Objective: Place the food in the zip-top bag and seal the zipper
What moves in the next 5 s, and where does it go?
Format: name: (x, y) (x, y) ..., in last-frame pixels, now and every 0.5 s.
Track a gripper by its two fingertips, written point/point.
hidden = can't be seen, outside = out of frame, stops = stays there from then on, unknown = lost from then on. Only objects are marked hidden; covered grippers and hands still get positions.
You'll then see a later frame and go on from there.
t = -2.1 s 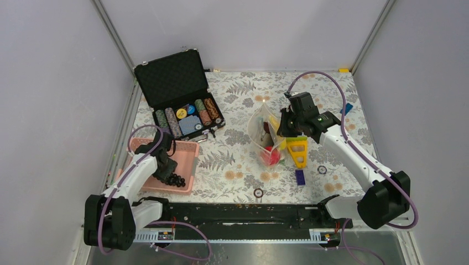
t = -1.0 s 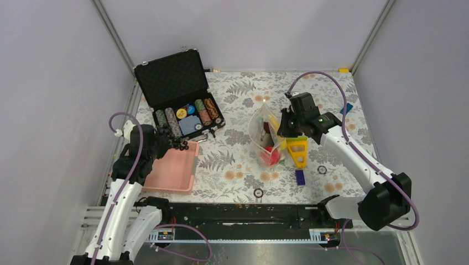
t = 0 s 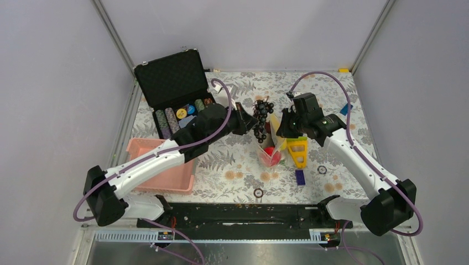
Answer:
bunch of dark grapes: (262, 119) (264, 126) (264, 134) (265, 141) (262, 147) (260, 159) (269, 165) (264, 162) stops
clear zip-top bag with white dots: (270, 137) (270, 137) (270, 137) (270, 137) (266, 143) (259, 150) (270, 155) (264, 152) stops
yellow banana: (276, 128) (276, 128) (275, 128) (275, 127) (265, 131) (253, 139) (250, 153) (249, 146) stops
dark purple fruit: (268, 128) (268, 128) (268, 128) (267, 128) (256, 136) hidden hidden hidden hidden hidden hidden
left gripper: (257, 119)/(256, 124) (262, 123)/(260, 131) (264, 128)/(262, 139) (267, 132)/(264, 147) (232, 144)/(223, 160) (230, 157)/(222, 172) (246, 167)/(234, 180) (253, 161)/(242, 176) (251, 157)/(244, 168) (249, 156)/(246, 162) (249, 154)/(248, 158)
right gripper: (277, 133)/(280, 136) (277, 133)/(280, 136) (277, 133)/(280, 136) (277, 133)/(280, 136) (272, 125)/(275, 128) (265, 130)/(269, 132) (263, 135)/(267, 136) (259, 135)/(261, 136) stops

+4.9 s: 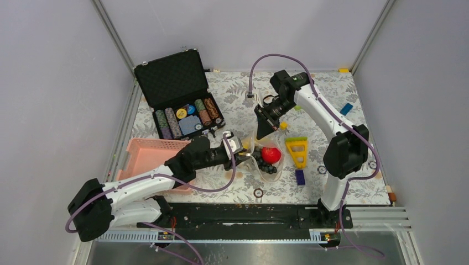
bunch of dark grapes: (264, 163) (266, 160) (259, 163) (253, 166) (252, 167) (251, 169) (250, 170) (247, 170) (242, 165) (239, 161) (238, 157)
clear zip-top bag with white dots: (263, 153) (265, 152) (260, 155) (254, 158) (252, 160) (251, 161) (249, 163) (246, 163) (240, 157) (236, 153) (235, 150)
red round fruit: (271, 154) (273, 152) (267, 154) (263, 156) (263, 157) (262, 158) (261, 160) (257, 160) (254, 159) (252, 154) (250, 151)
yellow banana: (248, 148) (248, 147) (247, 150) (245, 154) (244, 157) (243, 159) (241, 162) (237, 160) (235, 153) (232, 150) (230, 147)
dark purple fruit: hidden hidden hidden (230, 169) (229, 170) (228, 171) (227, 172) (223, 171) (219, 165) (217, 159) (218, 155)
left gripper: (249, 154)/(248, 158) (248, 152)/(247, 156) (246, 150)/(244, 154) (245, 148)/(243, 153) (245, 149)/(243, 153) (245, 150)/(243, 154) (244, 151)/(242, 155) (238, 152)/(236, 155) (228, 143)/(226, 147) (218, 138)/(217, 143) (213, 136)/(211, 141)
right gripper: (257, 138)/(260, 138) (259, 139)/(262, 139) (259, 137)/(278, 140) (256, 139)/(276, 143) (250, 142)/(265, 145) (245, 145)/(253, 147) (244, 148)/(248, 150) (244, 150)/(248, 151) (246, 143)/(250, 145) (255, 143)/(259, 145) (267, 140)/(271, 143)

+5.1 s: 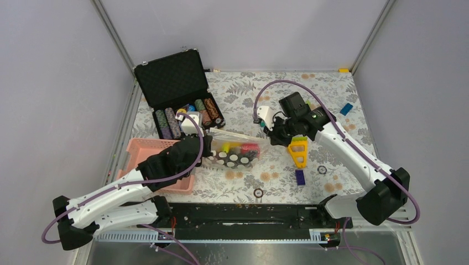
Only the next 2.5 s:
bunch of dark grapes: (237, 156) (240, 155) (245, 156) (254, 162) (256, 163) (255, 210)
clear zip-top bag with white dots: (234, 149) (237, 148) (243, 150) (252, 156) (254, 157) (255, 201)
red round fruit: (250, 150) (252, 149) (258, 150) (266, 154) (268, 155) (271, 200)
yellow banana: (229, 147) (230, 146) (236, 148) (245, 153) (248, 154) (249, 198)
orange fruit: hidden hidden hidden hidden (245, 157) (247, 178)
dark purple fruit: (218, 154) (219, 153) (225, 155) (234, 162) (234, 163) (234, 193)
left gripper: (212, 136)/(210, 141) (211, 135)/(210, 140) (216, 135)/(216, 140) (228, 137)/(228, 141) (230, 119)/(234, 137) (201, 127)/(194, 145)
right gripper: (269, 140)/(273, 143) (277, 139)/(280, 142) (282, 141)/(285, 144) (288, 141)/(291, 144) (291, 134)/(304, 136) (308, 133)/(322, 140)

